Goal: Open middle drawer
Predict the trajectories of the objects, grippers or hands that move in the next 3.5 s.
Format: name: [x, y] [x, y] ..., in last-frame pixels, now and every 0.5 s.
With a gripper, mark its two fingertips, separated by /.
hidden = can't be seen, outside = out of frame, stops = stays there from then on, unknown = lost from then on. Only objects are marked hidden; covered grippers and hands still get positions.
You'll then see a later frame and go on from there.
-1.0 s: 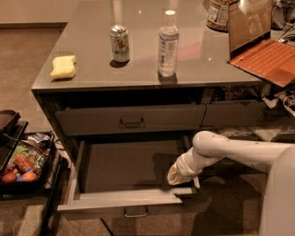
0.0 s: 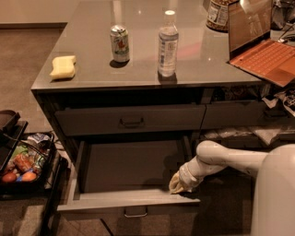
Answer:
gray drawer with metal handle: [133, 175] [133, 180] [132, 189] stops
robot gripper: [170, 190]/[172, 193] [170, 195]/[172, 199] [168, 205]/[171, 209] [169, 197]/[172, 201] [171, 189]/[173, 194] [183, 179]/[184, 184] [189, 175]/[190, 179] [193, 172]/[193, 176]

